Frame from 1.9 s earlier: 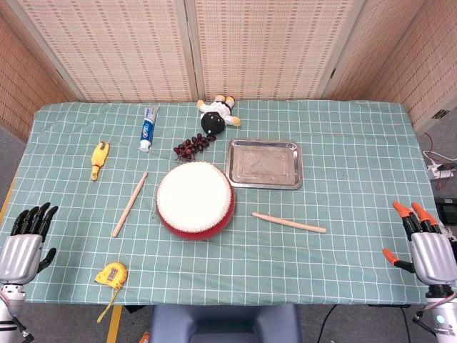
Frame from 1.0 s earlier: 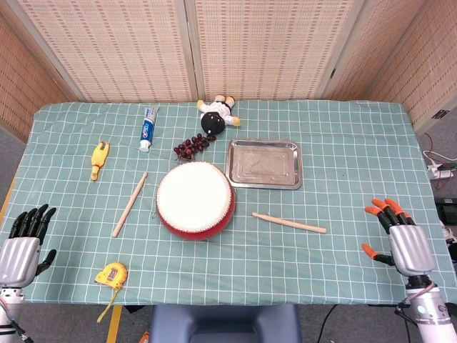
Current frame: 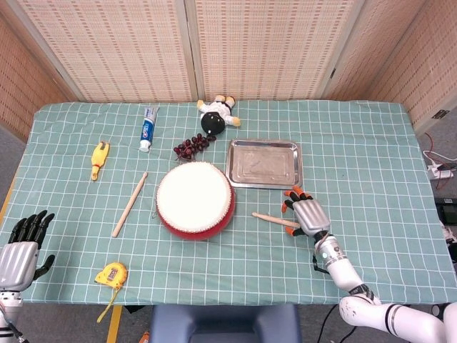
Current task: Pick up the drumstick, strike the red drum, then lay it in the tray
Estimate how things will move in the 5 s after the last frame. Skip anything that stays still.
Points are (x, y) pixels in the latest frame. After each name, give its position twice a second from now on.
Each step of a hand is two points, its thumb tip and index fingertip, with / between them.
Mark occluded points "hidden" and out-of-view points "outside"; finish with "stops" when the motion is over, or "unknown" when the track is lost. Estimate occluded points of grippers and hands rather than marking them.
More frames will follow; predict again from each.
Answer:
wooden drumstick: (289, 222) (289, 222) (289, 222) (295, 209) (302, 194) (314, 188) (307, 191) (311, 195) (305, 197) (296, 201) (292, 209)
right robot hand: (286, 229)/(283, 211) (276, 225)/(273, 213) (274, 225)/(271, 216) (283, 213)/(281, 205) (301, 194)/(306, 179) (318, 185)/(311, 177) (311, 188)/(302, 184) (299, 199)/(292, 190) (286, 210)/(284, 200) (280, 217)/(281, 210) (277, 223)/(282, 219)

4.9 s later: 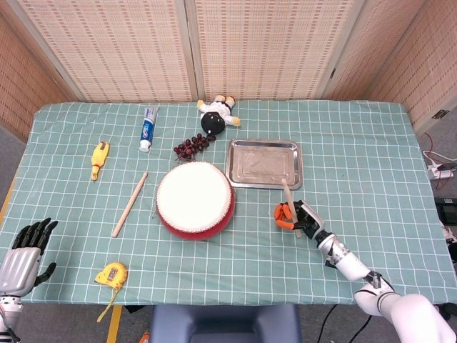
wooden drumstick: (291, 208) (295, 212) (303, 205) (289, 192) (261, 184) (236, 176) (241, 173) (240, 170) (237, 171) (238, 177) (239, 178)
right robot hand: (277, 222)/(281, 217) (275, 225)/(288, 224) (280, 221)/(298, 219) (276, 201)/(294, 203) (255, 190)/(267, 192) (234, 182)/(242, 183) (237, 180)/(244, 181) (236, 176)/(244, 179) (233, 176)/(241, 180) (235, 182)/(243, 184) (236, 182)/(244, 185)

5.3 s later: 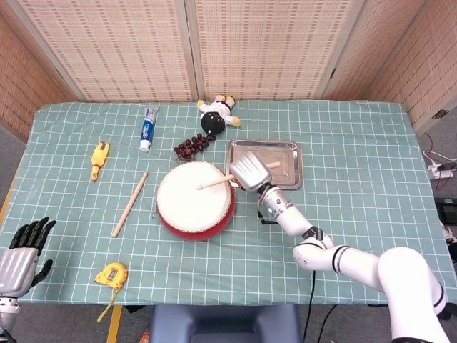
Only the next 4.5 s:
wooden drumstick: (239, 176) (240, 175) (239, 170) (240, 172) (256, 165) (273, 161) (274, 166) (268, 170) stops
left robot hand: (51, 260)/(55, 221) (50, 260)/(55, 221) (51, 260)/(55, 220) (50, 260)/(54, 220) (51, 260)/(56, 220) (52, 259)/(57, 220) (52, 259)/(57, 220) (52, 258)/(56, 219) (57, 249)/(61, 210) (58, 245)/(62, 206)
right robot hand: (235, 180)/(243, 184) (237, 180)/(244, 183) (235, 175)/(243, 178) (236, 176)/(245, 180) (251, 169)/(260, 173) (266, 167)/(274, 169) (268, 170)/(271, 163) (266, 171)/(262, 150) (302, 186)/(300, 161) (366, 237)/(371, 190)

